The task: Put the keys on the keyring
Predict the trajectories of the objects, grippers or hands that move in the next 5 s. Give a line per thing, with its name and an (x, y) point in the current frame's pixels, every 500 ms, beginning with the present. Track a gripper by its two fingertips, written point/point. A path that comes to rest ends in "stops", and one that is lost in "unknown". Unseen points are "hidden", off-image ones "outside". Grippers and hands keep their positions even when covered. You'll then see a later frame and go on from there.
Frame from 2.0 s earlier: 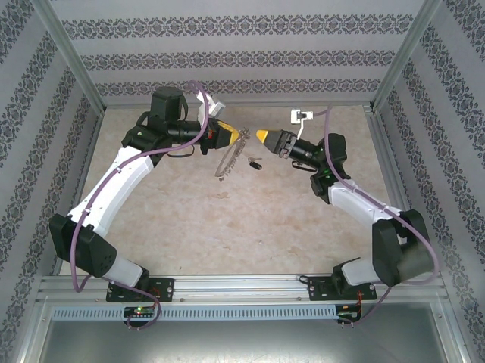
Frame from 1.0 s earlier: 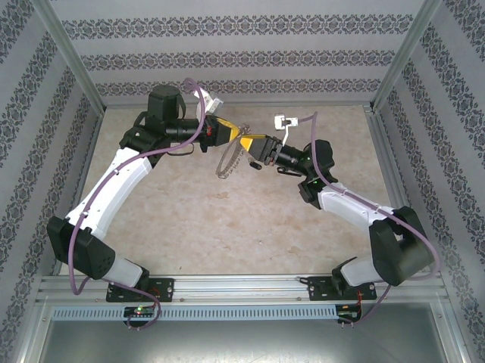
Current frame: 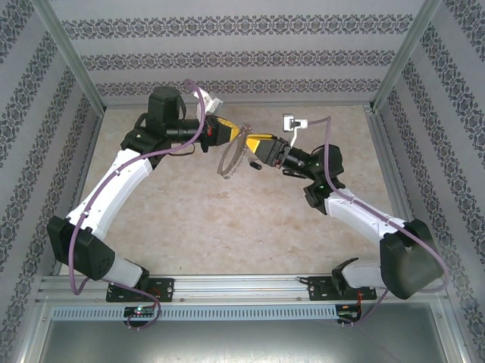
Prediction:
metal plate with keyrings: (234, 151) (232, 152) (231, 152) (237, 155) (241, 150) (241, 146) (242, 145) (240, 142) (237, 136) (239, 138) (232, 143)
robot's left gripper: (238, 131)/(238, 131) (238, 132)/(238, 132) (239, 132)/(239, 132) (239, 129)/(240, 130) (226, 113)/(236, 123) (231, 119)/(235, 123) (233, 116)/(235, 119) (234, 110)/(236, 113) (238, 113)/(239, 115) (240, 113)/(240, 113) (239, 121)/(239, 121)
robot's right gripper: (247, 141)/(247, 138) (246, 137)/(246, 135) (241, 135)/(241, 133) (241, 133)/(241, 133) (245, 127)/(245, 127) (242, 123)/(242, 122) (242, 117)/(242, 117) (242, 116)/(242, 116) (242, 116)/(242, 116) (245, 115)/(245, 111) (271, 116)/(270, 112)

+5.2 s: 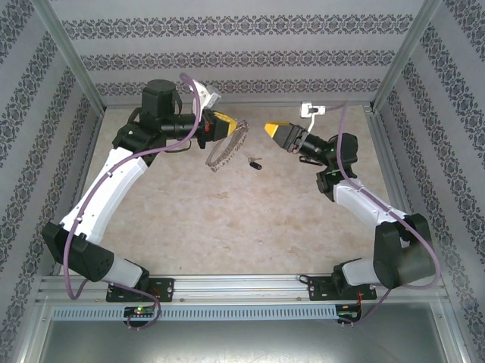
metal plate with keyrings: (227, 145) (224, 149) (228, 149) (230, 149) (234, 150) (233, 148) (232, 149) (231, 149) (230, 150) (235, 149) (239, 149)
robot's left gripper: (236, 125)/(236, 125) (234, 129)/(234, 130) (237, 132)/(237, 132) (238, 130)/(238, 130) (238, 130)/(238, 130) (239, 131)/(239, 131) (240, 132)/(240, 132) (239, 132)/(239, 132) (232, 125)/(241, 134) (225, 117)/(230, 125) (230, 123)/(232, 128)
robot's right gripper: (266, 126)/(266, 125) (243, 141)/(242, 141) (240, 136)/(240, 136) (240, 133)/(239, 133) (242, 133)/(242, 132) (245, 134)/(245, 133) (245, 133)/(245, 132) (242, 132)/(242, 132) (240, 128)/(240, 128) stops

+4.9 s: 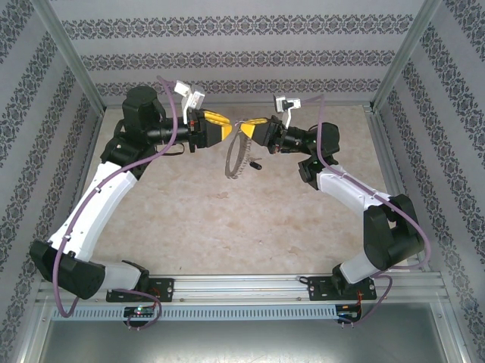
metal plate with keyrings: (239, 149) (238, 150) (236, 150) (234, 149) (236, 149) (237, 150) (244, 154) (239, 158) (238, 160) (245, 161) (247, 164)
robot's left gripper: (229, 123)/(231, 128) (232, 126)/(234, 129) (234, 126)/(235, 128) (235, 127)/(235, 128) (235, 127)/(235, 127) (236, 128)/(237, 128) (239, 129)/(239, 129) (238, 136)/(238, 136) (236, 137)/(237, 137) (238, 137)/(238, 137) (240, 139)/(240, 139)
robot's right gripper: (242, 126)/(242, 126) (241, 127)/(241, 127) (241, 127)/(241, 127) (241, 127)/(241, 127) (241, 127)/(241, 127) (241, 127)/(241, 127) (253, 118)/(253, 115) (258, 119)/(257, 116) (248, 140)/(247, 135) (243, 140)/(243, 136) (244, 138)/(244, 135)

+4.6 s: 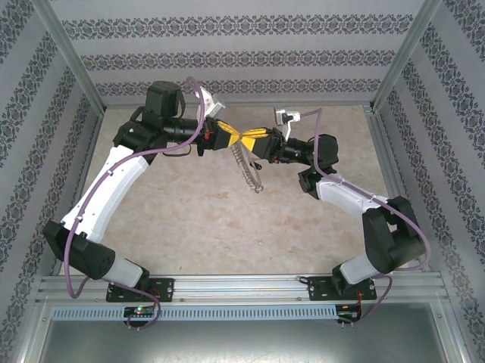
metal plate with keyrings: (246, 162) (247, 164) (247, 164) (245, 162) (249, 140) (240, 123) (239, 118) (238, 116) (236, 119) stops
robot's left gripper: (238, 137)/(238, 137) (240, 139)/(241, 139) (241, 138)/(241, 139) (238, 127)/(243, 136) (227, 109)/(235, 116) (224, 96)/(226, 98) (223, 89)/(224, 91) (226, 89)/(227, 90) stops
robot's right gripper: (243, 139)/(243, 136) (244, 137)/(244, 135) (245, 137)/(245, 137) (246, 131)/(246, 131) (250, 111)/(250, 110) (249, 91)/(249, 91) (247, 84)/(247, 84) (243, 83)/(243, 82) (238, 85)/(238, 85) stops

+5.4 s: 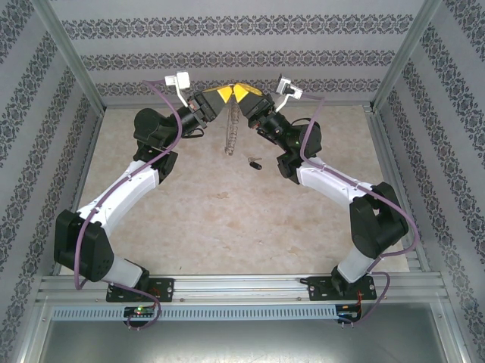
metal plate with keyrings: (233, 120) (236, 137) (238, 159) (240, 166) (241, 165) (243, 168) (243, 168) (243, 167) (244, 165) (247, 161) (244, 164)
robot's left gripper: (230, 89)/(230, 89) (236, 111)/(236, 111) (237, 135)/(237, 135) (238, 143)/(238, 143) (240, 143)/(240, 144) (242, 144)/(242, 144) (242, 143)/(242, 143) (243, 143)/(243, 143) (243, 141)/(243, 141) (233, 136)/(235, 144) (235, 136)/(236, 141)
robot's right gripper: (237, 87)/(237, 86) (269, 102)/(269, 102) (260, 130)/(259, 128) (249, 147)/(248, 143) (245, 146)/(245, 143) (264, 141)/(264, 138) (255, 140)/(255, 137) (247, 141)/(246, 139) (245, 141)/(245, 141) (250, 139)/(250, 139) (248, 137)/(248, 137)

